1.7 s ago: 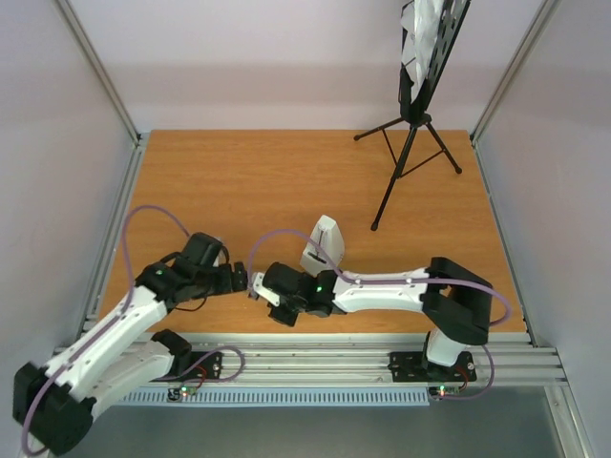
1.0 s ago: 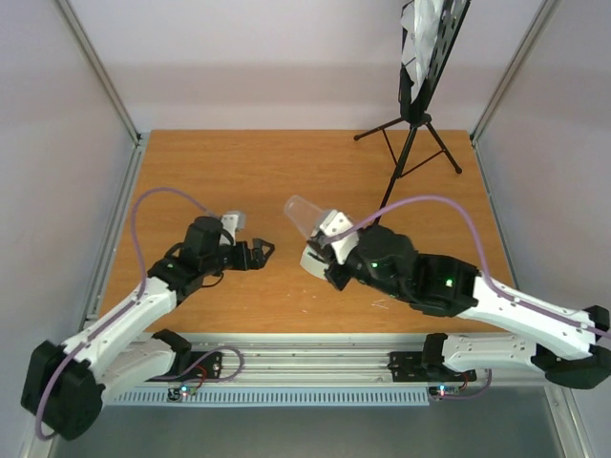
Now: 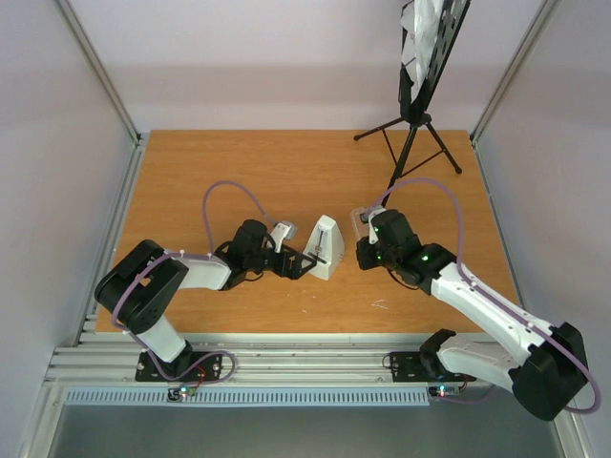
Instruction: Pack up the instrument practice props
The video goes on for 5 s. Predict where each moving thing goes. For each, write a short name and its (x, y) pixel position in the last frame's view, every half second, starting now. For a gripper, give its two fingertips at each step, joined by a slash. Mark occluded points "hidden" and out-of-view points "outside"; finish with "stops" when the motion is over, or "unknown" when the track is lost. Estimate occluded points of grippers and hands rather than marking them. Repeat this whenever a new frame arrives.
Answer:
clear plastic metronome cover: (362, 228) (346, 230) (333, 228) (332, 227) (337, 230) (328, 259) (320, 305) (309, 298) (305, 293) (302, 290) (301, 290)
robot's left gripper: (297, 252)/(317, 264) (301, 256)/(320, 269) (305, 267)/(325, 284) (287, 255)/(314, 270) (269, 229)/(295, 252) (283, 248)/(293, 284) (266, 262)/(283, 289) (287, 263)/(299, 273) (289, 264)/(297, 270) stops
robot's right gripper: (357, 241)/(358, 241) (339, 242)/(339, 242) (327, 236)/(328, 236) (335, 222)/(335, 222) (334, 244)/(335, 244) (333, 272)/(333, 271) (324, 312)/(324, 312) (311, 301)/(312, 300) (307, 298)/(307, 298) stops

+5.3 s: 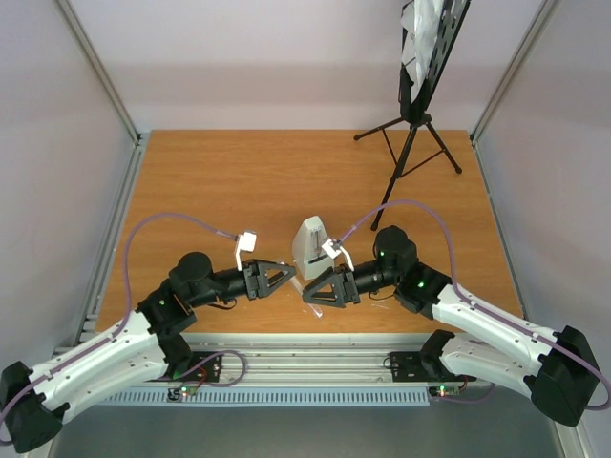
white metronome: (313, 249) (313, 249) (312, 249) (306, 251) (300, 254) stops
clear plastic metronome cover: (301, 290) (284, 291) (276, 290) (271, 289) (267, 278) (266, 259) (269, 251) (274, 246) (276, 244) (279, 246) (281, 247)
robot's left gripper: (290, 267)/(296, 271) (267, 276)/(278, 277) (264, 271)/(277, 273) (259, 271)/(272, 275) (250, 265)/(264, 270) (261, 250)/(276, 258) (274, 241)/(288, 251) (275, 238)/(290, 248) (276, 237)/(291, 246) (280, 241)/(295, 251) (281, 240)/(297, 250)
robot's right gripper: (305, 301)/(304, 293) (318, 292)/(333, 274) (315, 267)/(341, 255) (304, 265)/(327, 252) (282, 296)/(301, 276) (305, 279)/(331, 257) (327, 274)/(355, 253) (317, 274)/(345, 254) (316, 272)/(345, 253) (310, 247)/(335, 230) (295, 232)/(316, 214)

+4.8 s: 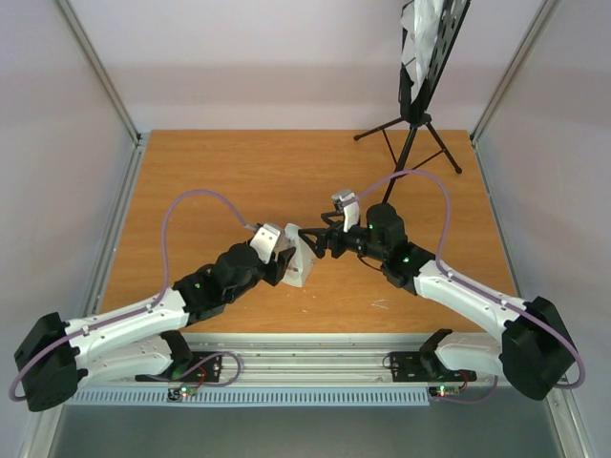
clear plastic metronome cover: (281, 247) (282, 248) (283, 248) (284, 249) (286, 249) (288, 250) (288, 248) (290, 246) stops
robot's right gripper: (299, 232)/(319, 214) (293, 228)/(313, 210) (293, 228)/(313, 210) (292, 229)/(313, 211) (293, 229)/(314, 213) (293, 229)/(315, 213) (293, 228)/(315, 213) (293, 228)/(314, 213) (293, 226)/(312, 214) (297, 228)/(320, 216) (331, 229)/(353, 228)

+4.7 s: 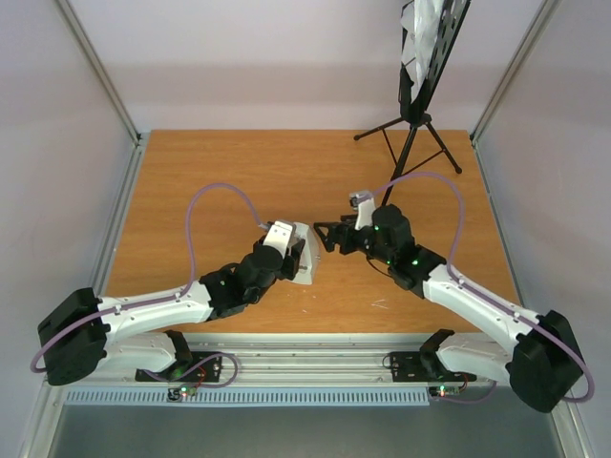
white metronome: (302, 255) (301, 255) (301, 256) (298, 259) (295, 263) (285, 262) (275, 260) stops
clear plastic metronome cover: (294, 245) (294, 246) (294, 246) (286, 250) (278, 254) (265, 253) (251, 251) (242, 252) (242, 250) (246, 247) (251, 246)
robot's left gripper: (287, 235)/(304, 242) (287, 235)/(305, 243) (288, 237)/(305, 244) (281, 242)/(298, 251) (275, 251)/(292, 259) (250, 245)/(268, 253) (245, 247)/(263, 255) (239, 247)/(257, 255) (242, 241)/(259, 249) (247, 239)/(263, 249) (252, 237)/(266, 248)
robot's right gripper: (315, 224)/(340, 215) (325, 230)/(345, 230) (316, 235)/(334, 231) (314, 252)/(331, 247) (313, 274)/(330, 265) (302, 294)/(318, 282) (275, 292)/(289, 278) (267, 289)/(281, 274) (302, 271)/(318, 256) (307, 272)/(323, 257) (307, 273)/(323, 258)

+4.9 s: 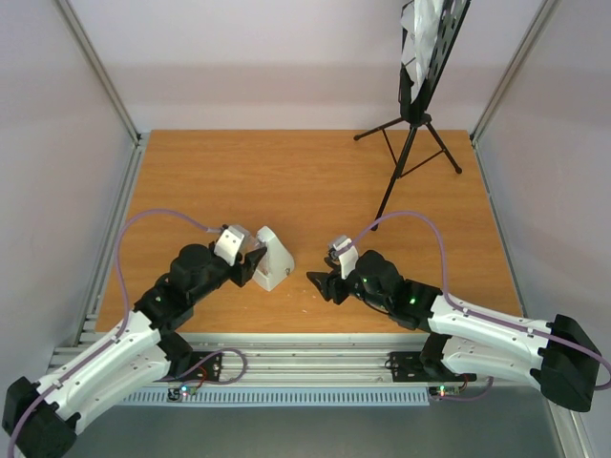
clear plastic metronome cover: (251, 246) (253, 245) (255, 244) (257, 243) (257, 242) (258, 240) (262, 239) (264, 239) (262, 239) (268, 242) (268, 240)
robot's left gripper: (251, 237)/(266, 248) (250, 235)/(265, 247) (254, 236)/(268, 247) (256, 234)/(270, 245) (256, 233)/(270, 244) (258, 232)/(271, 243) (261, 233)/(276, 244) (261, 233)/(276, 242) (256, 232)/(272, 241) (263, 237)/(279, 245) (260, 230)/(278, 238)

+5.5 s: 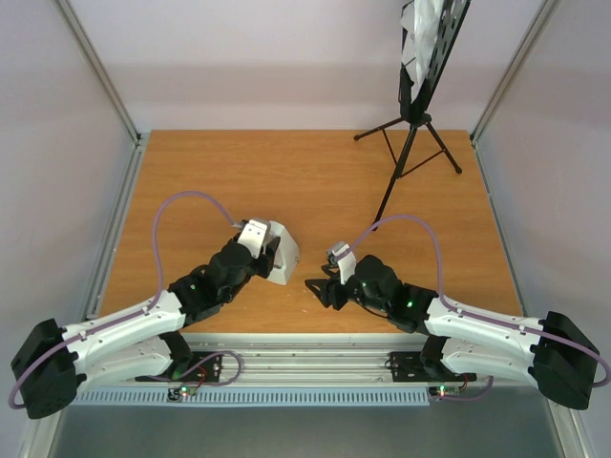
robot's right gripper: (306, 281)/(321, 266) (306, 281)/(321, 266) (305, 281)/(320, 266) (300, 282)/(314, 270) (289, 283)/(301, 272) (285, 280)/(295, 270) (285, 279)/(294, 270) (282, 283)/(291, 273) stops

